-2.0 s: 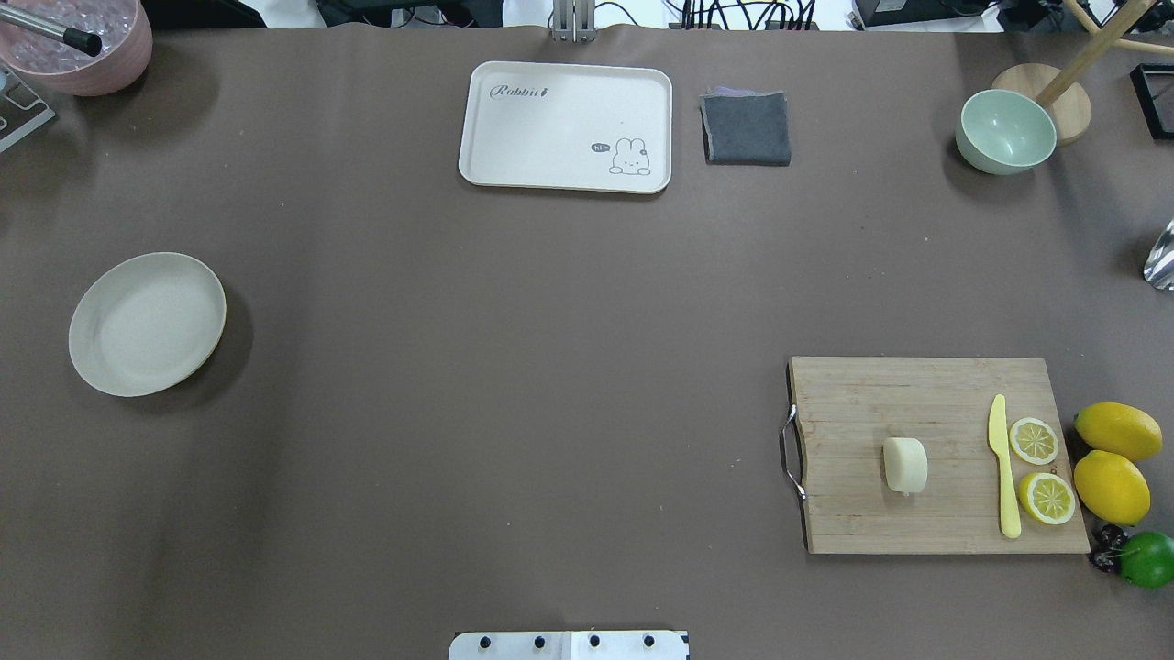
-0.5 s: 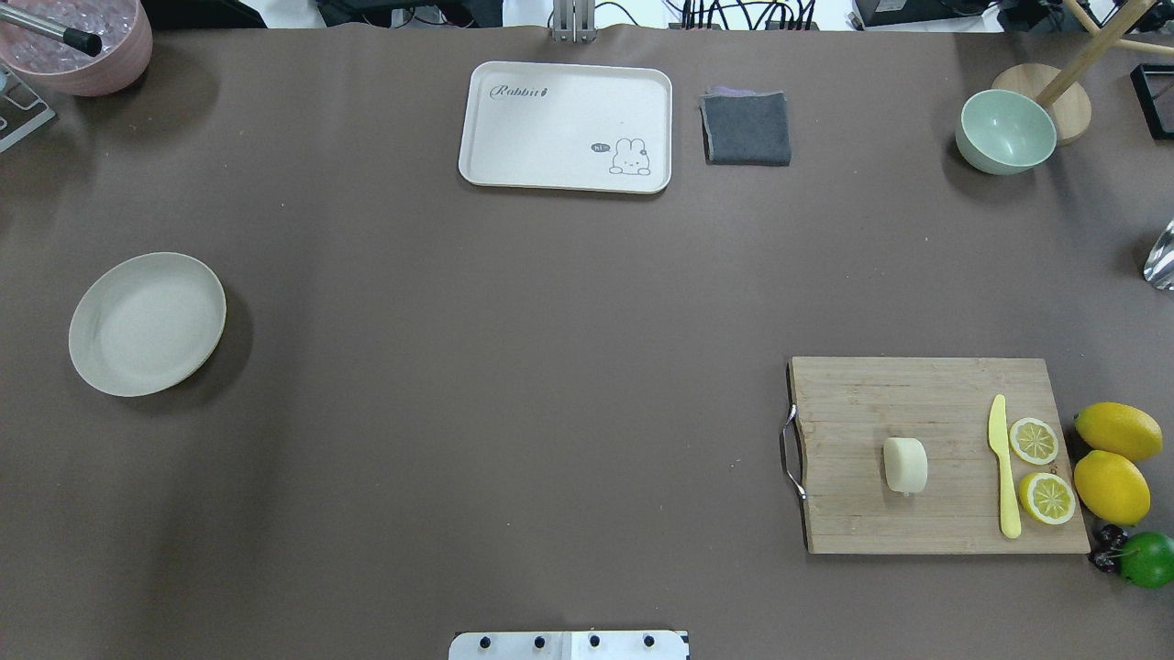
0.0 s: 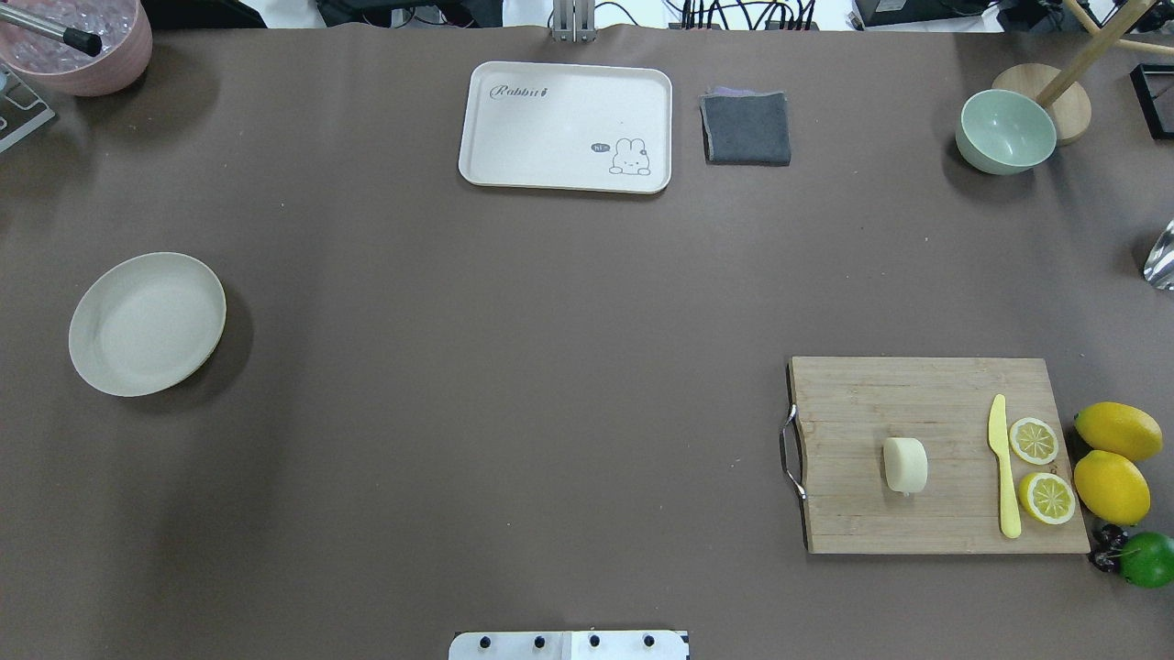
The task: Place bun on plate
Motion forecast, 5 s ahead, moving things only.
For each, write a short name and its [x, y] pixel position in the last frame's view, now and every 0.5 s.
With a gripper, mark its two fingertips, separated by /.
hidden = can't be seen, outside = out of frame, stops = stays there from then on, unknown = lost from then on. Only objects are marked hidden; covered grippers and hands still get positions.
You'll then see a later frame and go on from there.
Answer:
round white plate: [147, 323] [147, 323] [147, 323] [147, 323] [147, 323] [147, 324] [153, 333] [240, 287] [401, 289] [512, 310] [554, 326]
robot's left gripper: outside outside outside outside/[27, 296] [36, 301]/[84, 310] [69, 314]/[101, 319] [98, 324]/[102, 324] [159, 282]/[162, 282] [335, 285]/[337, 284] [466, 330]/[469, 329] [491, 338]/[503, 334]
robot's right gripper: outside outside outside [1157, 278]/outside stops

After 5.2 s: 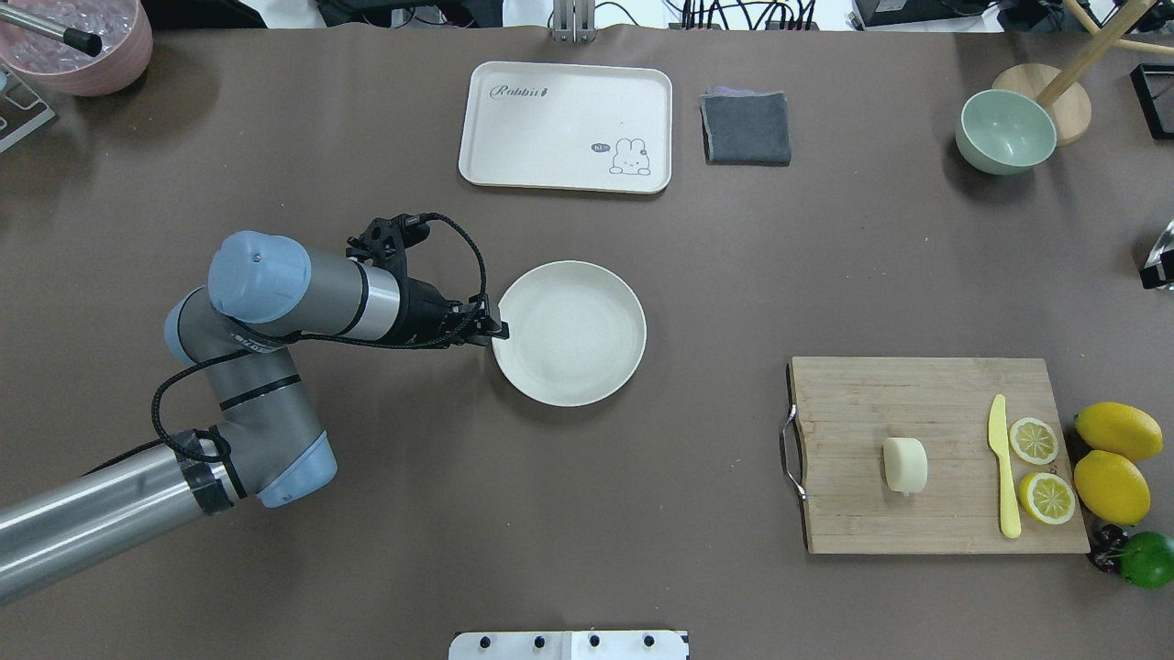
white steamed bun: [904, 464] [904, 464] [904, 464] [904, 464] [904, 464] [904, 464] [904, 464] [904, 464] [904, 464] [902, 463] [875, 447]
robot's left gripper: [490, 339]/[507, 333] [446, 313]/[501, 295] [276, 241]/[341, 231] [6, 177]/[84, 193] outside outside outside outside outside stops
robot's right gripper: [1151, 278]/outside [1131, 272]/outside [1057, 282]/[1133, 287] [945, 311]/[1021, 320] [902, 341]/[977, 349] [881, 385]/[955, 392] [867, 429]/[942, 436] [877, 456]/[950, 460] [879, 467]/[945, 471] [878, 474]/[927, 476] [859, 454]/[873, 455]

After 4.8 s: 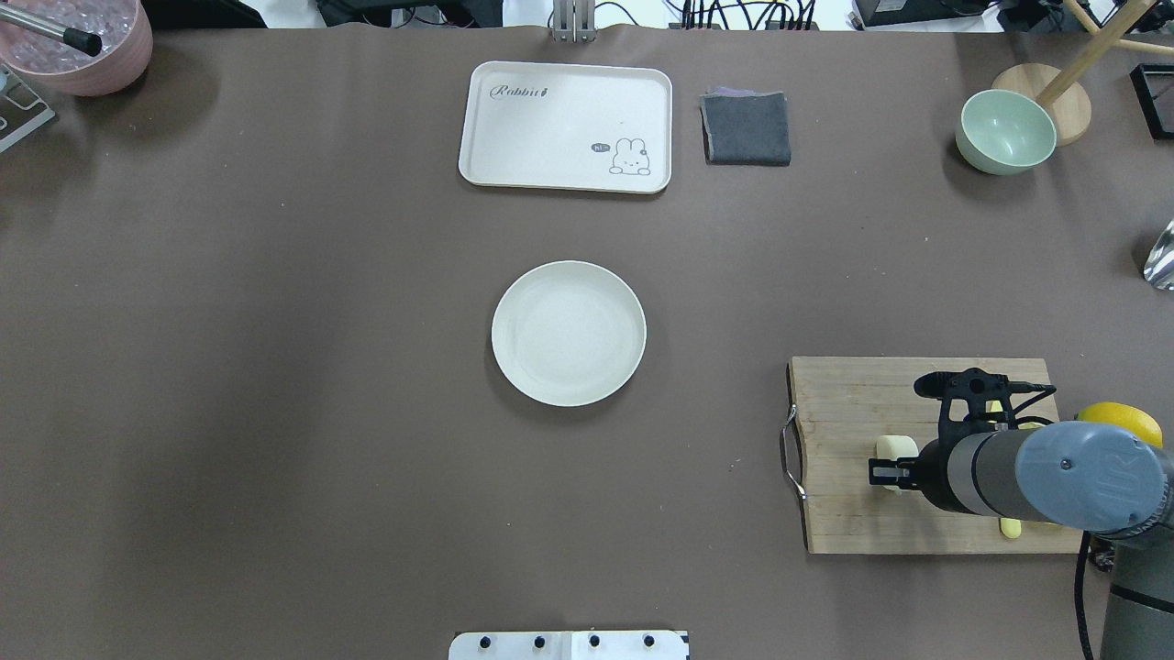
white steamed bun: [897, 462] [850, 430] [744, 403] hidden hidden [561, 354] stops
robot's right gripper: [869, 465]/[892, 466] [842, 442]/[852, 443] [713, 407]/[721, 407] [585, 365]/[597, 367] [548, 351]/[584, 358] [544, 343]/[586, 351] [556, 284]/[612, 298] [654, 206]/[727, 221] [874, 174]/[952, 171] [1132, 202]/outside outside

